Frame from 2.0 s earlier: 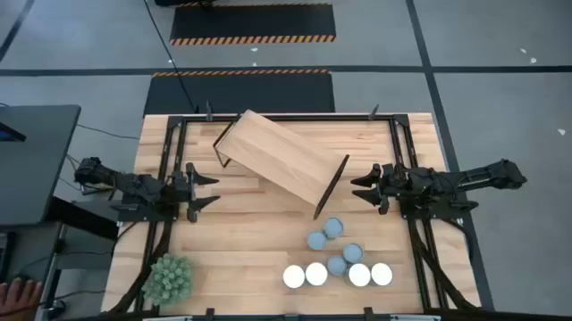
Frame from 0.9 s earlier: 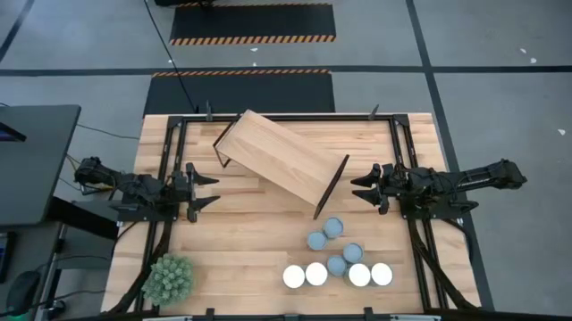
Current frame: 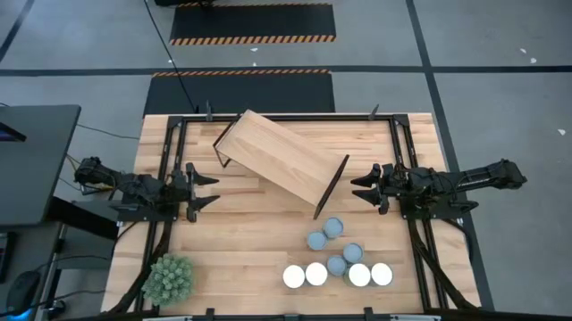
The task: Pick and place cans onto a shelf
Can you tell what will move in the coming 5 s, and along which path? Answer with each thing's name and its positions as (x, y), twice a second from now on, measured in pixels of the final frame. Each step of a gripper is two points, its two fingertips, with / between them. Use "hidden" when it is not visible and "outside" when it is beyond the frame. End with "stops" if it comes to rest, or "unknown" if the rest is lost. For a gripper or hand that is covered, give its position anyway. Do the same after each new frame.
robot's left gripper: (219, 181)/(220, 196) (219, 181)/(216, 188) (210, 168)/(202, 171) (211, 167)/(202, 170) (232, 185)/(227, 191) (252, 209)/(249, 219) (265, 230)/(265, 245) (286, 250)/(284, 269) (296, 257)/(298, 276) (301, 260)/(302, 285) (291, 248)/(294, 272)
robot's right gripper: (351, 190)/(350, 181) (351, 185)/(351, 175) (358, 174)/(355, 167) (362, 174)/(356, 173) (366, 182)/(358, 180) (357, 196)/(353, 191) (349, 207)/(348, 202) (352, 213)/(354, 206) (357, 228)/(356, 218) stops

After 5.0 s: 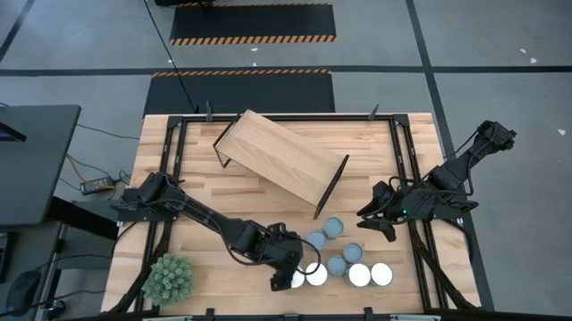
tin can with silver lid: (293, 275) (293, 274) (292, 273) (291, 272) (289, 266) (289, 256) (282, 240) (273, 226) (259, 219) (248, 216) (250, 215)
robot's left gripper: (291, 248)/(294, 272) (288, 254)/(291, 271) (288, 261)/(290, 270) (289, 265)/(289, 266) (288, 257)/(288, 257) (291, 245)/(291, 245) (284, 231)/(284, 231) (276, 216)/(276, 216) (259, 211)/(259, 211) (247, 204)/(247, 204) (250, 202)/(249, 206)
robot's right gripper: (356, 225)/(357, 214) (356, 224)/(356, 214) (356, 224)/(356, 214) (356, 224)/(356, 214) (356, 224)/(357, 214) (356, 225)/(356, 214) (356, 224)/(356, 214) (355, 224)/(356, 214) (354, 222)/(355, 212) (351, 217)/(352, 207) (349, 213)/(351, 203)

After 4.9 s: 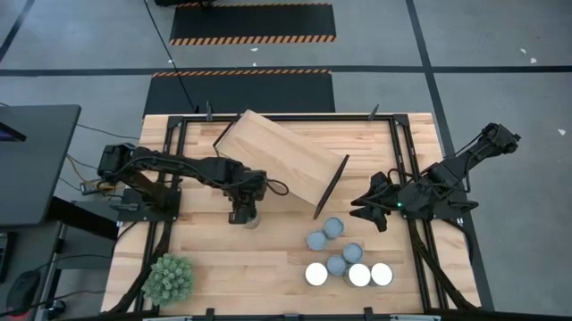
tin can with silver lid: (250, 215) (250, 214) (249, 214) (249, 215) (248, 215) (248, 215) (248, 215) (248, 215) (248, 201) (253, 170) (259, 151)
robot's left gripper: (250, 203)/(249, 205) (255, 197)/(255, 208) (254, 199)/(254, 222) (254, 199)/(252, 223) (254, 199)/(251, 222) (254, 202)/(250, 225) (252, 204)/(247, 226) (251, 207)/(246, 225) (249, 199)/(242, 217) (255, 161)/(248, 181) (254, 127)/(251, 146)

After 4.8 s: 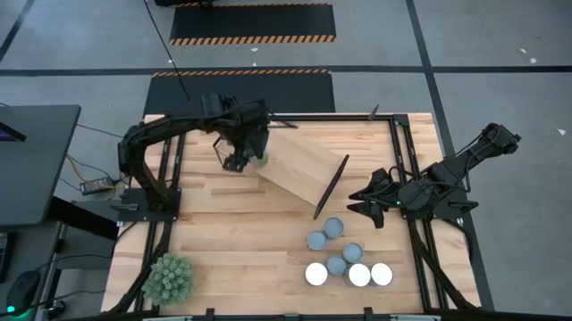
tin can with silver lid: (257, 152) (260, 150) (263, 149) (264, 148) (264, 148) (264, 148) (264, 148) (265, 147) (271, 143) (278, 137) (281, 134)
robot's left gripper: (255, 140)/(249, 160) (258, 133)/(254, 152) (265, 135)/(260, 156) (268, 129)/(266, 154) (272, 121)/(274, 146) (254, 123)/(260, 147) (246, 140)/(251, 163) (249, 133)/(254, 155) (257, 129)/(263, 150) (263, 127)/(270, 148) (265, 123)/(271, 145)
robot's right gripper: (346, 207)/(349, 197) (346, 203)/(348, 194) (345, 203)/(348, 194) (345, 204)/(348, 194) (345, 204)/(348, 195) (346, 209)/(348, 199) (342, 203)/(344, 192) (328, 175)/(331, 166) (323, 165)/(327, 158) (323, 160)/(327, 153) (323, 160)/(327, 152)

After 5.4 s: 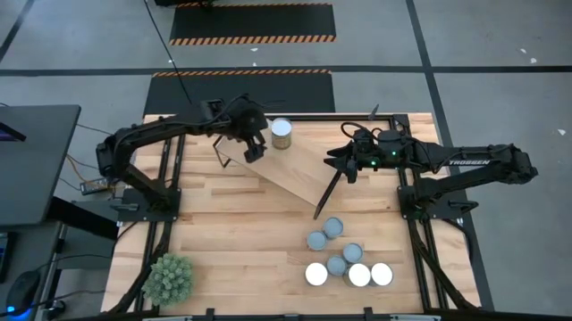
robot's left gripper: (259, 127)/(267, 148) (268, 140)/(275, 162) (277, 167)/(282, 189) (278, 181)/(283, 202) (276, 201)/(277, 224) (269, 228)/(270, 250) (261, 246)/(264, 268) (267, 252)/(267, 275) (293, 259)/(293, 287) (306, 262)/(305, 292) (313, 256)/(313, 285)
robot's right gripper: (323, 160)/(327, 152) (325, 151)/(329, 142) (322, 153)/(327, 144) (324, 157)/(328, 149) (324, 180)/(327, 170) (330, 229)/(331, 216) (340, 250)/(340, 236) (344, 263)/(344, 248) (365, 270)/(364, 255) (372, 270)/(372, 255) (372, 260)/(374, 246)

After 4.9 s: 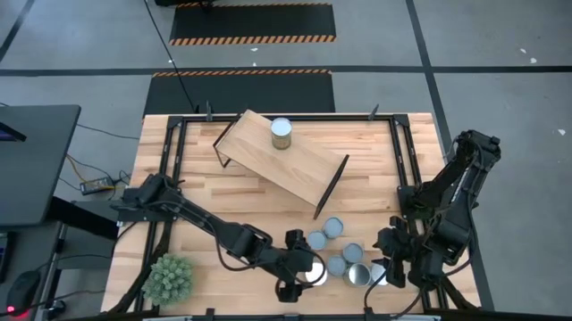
robot's left gripper: (314, 257)/(312, 287) (317, 256)/(315, 285) (317, 258)/(317, 286) (316, 258)/(316, 285) (323, 257)/(323, 286) (315, 251)/(315, 278) (307, 245)/(307, 272) (307, 246)/(309, 273) (308, 249)/(312, 277) (308, 252)/(312, 279) (307, 255)/(311, 282)
robot's right gripper: (372, 261)/(374, 247) (373, 255)/(374, 240) (372, 253)/(373, 238) (371, 253)/(373, 239) (371, 253)/(373, 238) (369, 251)/(371, 237) (368, 252)/(371, 238) (370, 253)/(372, 239) (366, 249)/(369, 234) stops

